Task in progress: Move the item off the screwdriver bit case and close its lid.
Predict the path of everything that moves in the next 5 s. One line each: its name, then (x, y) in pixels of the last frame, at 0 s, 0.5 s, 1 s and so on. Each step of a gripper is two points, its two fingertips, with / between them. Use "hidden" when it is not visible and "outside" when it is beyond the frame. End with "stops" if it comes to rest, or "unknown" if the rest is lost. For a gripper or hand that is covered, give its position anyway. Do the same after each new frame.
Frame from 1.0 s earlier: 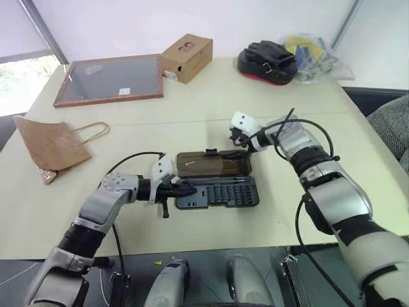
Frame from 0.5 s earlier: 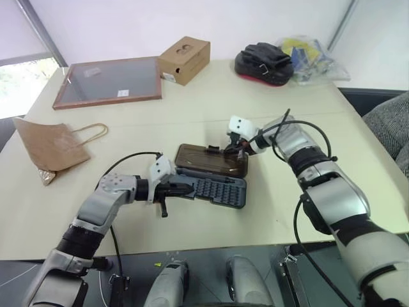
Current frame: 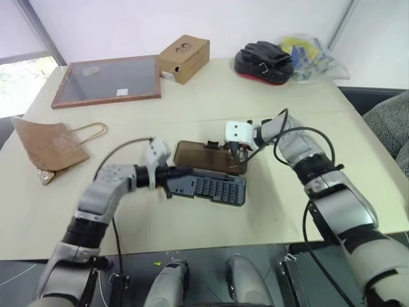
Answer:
screwdriver bit case with tinted lid: (208, 173) (204, 175) (203, 177) (203, 177) (205, 177) (205, 187) (210, 191) stops
left gripper: (194, 169)/(193, 171) (186, 134)/(185, 136) (160, 134)/(159, 136) (174, 160)/(173, 162) (179, 156)/(177, 159) (186, 167)/(184, 169) (187, 179)/(186, 181) (194, 166)/(193, 168) (202, 169)/(200, 172) (210, 173)/(208, 175) (213, 173)/(211, 175)
right gripper: (222, 148)/(220, 146) (214, 152)/(214, 146) (211, 153)/(212, 146) (210, 153)/(213, 136) (241, 153)/(246, 122) (260, 168)/(270, 139) (254, 171)/(265, 144) (238, 175)/(246, 158) (222, 189)/(227, 182) (206, 203)/(207, 205) (204, 202)/(205, 204)

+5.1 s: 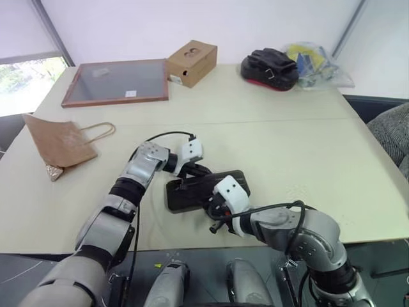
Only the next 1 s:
left gripper: (213, 173)/(211, 175) (215, 173)/(213, 176) (199, 145)/(197, 146)
right gripper: (203, 201)/(204, 204) (198, 204)/(199, 207) (219, 194)/(220, 196)

